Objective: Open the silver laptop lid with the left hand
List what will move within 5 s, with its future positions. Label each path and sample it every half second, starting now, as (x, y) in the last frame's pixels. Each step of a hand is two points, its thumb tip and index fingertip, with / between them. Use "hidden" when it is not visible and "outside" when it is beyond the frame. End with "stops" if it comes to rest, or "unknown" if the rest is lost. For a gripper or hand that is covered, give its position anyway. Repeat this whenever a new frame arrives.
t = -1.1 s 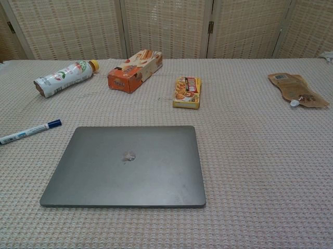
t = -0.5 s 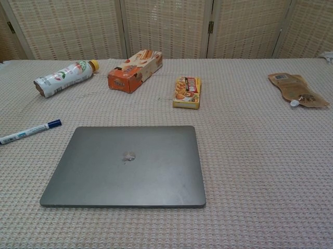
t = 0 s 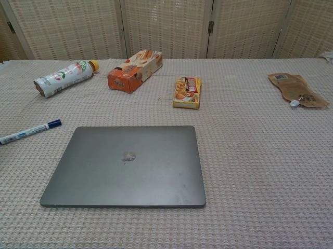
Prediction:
silver laptop: (128, 166) (128, 166) (128, 166) (128, 166) (128, 166) (129, 161) (131, 150) (132, 140) (134, 136) (136, 135) (136, 133)
left robot hand: outside (41, 143)/(74, 82) (94, 182)/(147, 122) (119, 206)/(173, 148) (124, 213)/(174, 156) (122, 202)/(165, 153) (120, 172)/(153, 134) (119, 131)/(145, 96) (123, 109)/(147, 73) (126, 107)/(152, 73) (129, 104)/(154, 71)
right robot hand: outside outside outside outside outside outside outside outside (284, 158)/(232, 135) (223, 169)/(181, 154) (200, 172)/(164, 161)

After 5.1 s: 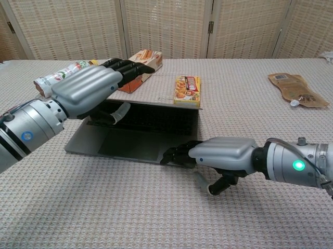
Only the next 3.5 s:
silver laptop: (136, 133) (136, 119) (136, 104) (137, 95) (137, 91) stops
left robot hand: (129, 104)/(155, 71) (118, 83)/(136, 45) (104, 57)/(113, 16) (99, 41)/(99, 3) (95, 35)/(92, 1) (81, 36)/(76, 1) (31, 58)/(33, 13) outside
right robot hand: (195, 173)/(160, 163) (192, 172)/(159, 162) (191, 169)/(158, 160) (190, 166)/(158, 157) (190, 164)/(159, 155) (195, 152)/(163, 141) (260, 106)/(224, 89) outside

